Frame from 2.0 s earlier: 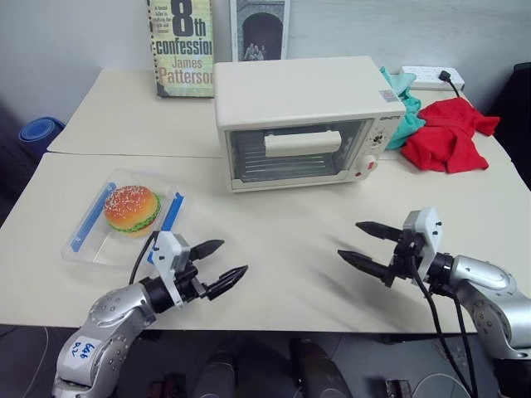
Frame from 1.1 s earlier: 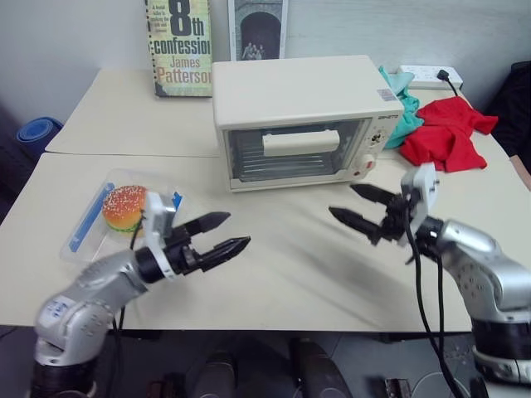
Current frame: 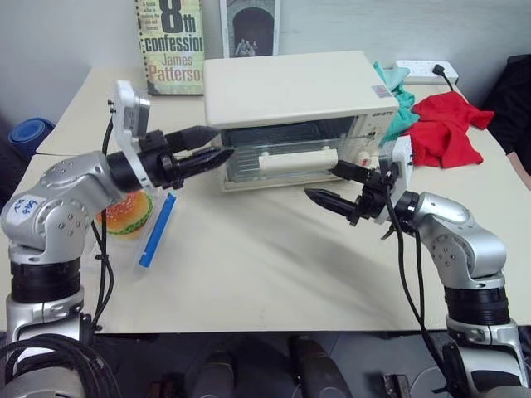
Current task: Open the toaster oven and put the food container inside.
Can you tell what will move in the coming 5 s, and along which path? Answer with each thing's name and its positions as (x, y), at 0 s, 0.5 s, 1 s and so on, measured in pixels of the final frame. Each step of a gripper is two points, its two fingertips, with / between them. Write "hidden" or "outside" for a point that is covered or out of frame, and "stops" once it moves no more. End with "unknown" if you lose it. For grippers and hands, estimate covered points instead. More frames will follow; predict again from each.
glass oven door with white handle: (291, 160) (290, 174) (297, 186) (292, 213) (287, 215) (291, 216) (292, 216) stops
clear food container with blue clips and burger: (118, 223) (114, 225) (121, 221) (121, 222) (115, 224) (118, 223) (123, 222) (130, 222) (137, 216) (178, 208) (272, 206)
left gripper: (221, 130)/(235, 149) (239, 142)/(247, 145) (245, 176)/(251, 180) (234, 221)/(242, 228) (166, 221)/(193, 246) (92, 254)/(101, 258) (81, 253)/(83, 256) (96, 250)/(94, 256) (108, 239)/(104, 246) (139, 210)/(137, 214) (227, 198)/(227, 206)
right gripper: (327, 166)/(304, 190) (324, 183)/(300, 206) (341, 202)/(324, 233) (346, 215)/(340, 259) (320, 197)/(322, 240) (301, 193)/(309, 232) (301, 192)/(309, 232) (308, 192)/(311, 232) (314, 190)/(314, 230) (331, 197)/(326, 233) (355, 202)/(348, 246)

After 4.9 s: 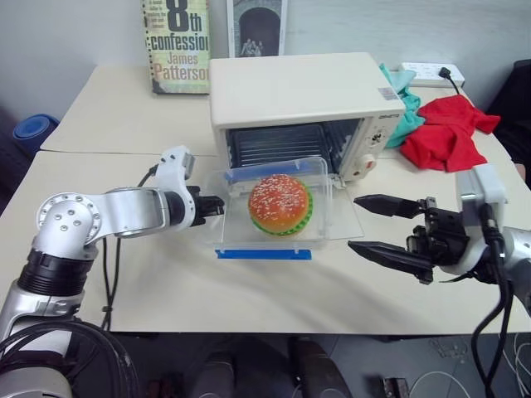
white toaster oven: (303, 119) (306, 120) (307, 120) (311, 121) (310, 117) (308, 112) (303, 111) (297, 111) stops
glass oven door with white handle: (295, 215) (297, 215) (298, 215) (301, 215) (305, 211) (311, 206) (308, 205) stops
clear food container with blue clips and burger: (269, 207) (286, 201) (295, 202) (299, 202) (307, 181) (315, 155) (311, 153) (305, 152) (291, 143) (291, 140) (291, 137)
left gripper: (224, 201)/(224, 210) (240, 185)/(241, 191) (252, 162)/(251, 167) (244, 221)/(247, 226) (254, 218)/(259, 221) (271, 193)/(275, 197) (271, 190)/(276, 193) (279, 192)/(284, 195) (275, 187)/(280, 191) (265, 178)/(271, 182) (255, 169)/(261, 173)
right gripper: (353, 200)/(348, 243) (363, 213)/(350, 256) (366, 224)/(351, 263) (345, 245)/(339, 255) (331, 223)/(328, 227) (321, 191)/(317, 194) (329, 200)/(324, 202) (358, 172)/(354, 174) (335, 156)/(332, 160) (323, 158)/(319, 162) (311, 160)/(307, 163)

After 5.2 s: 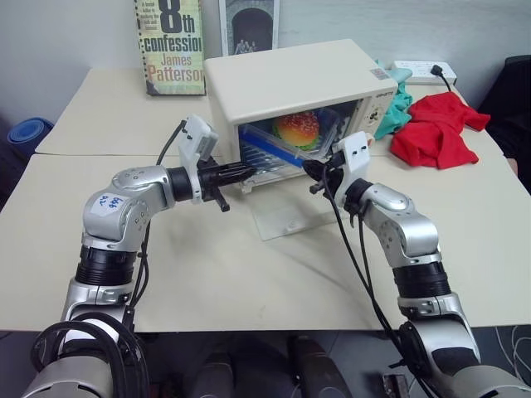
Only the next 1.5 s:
white toaster oven: (295, 110) (291, 107) stops
clear food container with blue clips and burger: (290, 135) (287, 128) stops
left gripper: (251, 166)/(257, 170) (253, 166)/(259, 169) (251, 169)/(259, 175) (240, 177)/(254, 194)
right gripper: (306, 161)/(302, 164) (310, 151)/(306, 154) (315, 153)/(309, 157) (349, 170)/(334, 177)

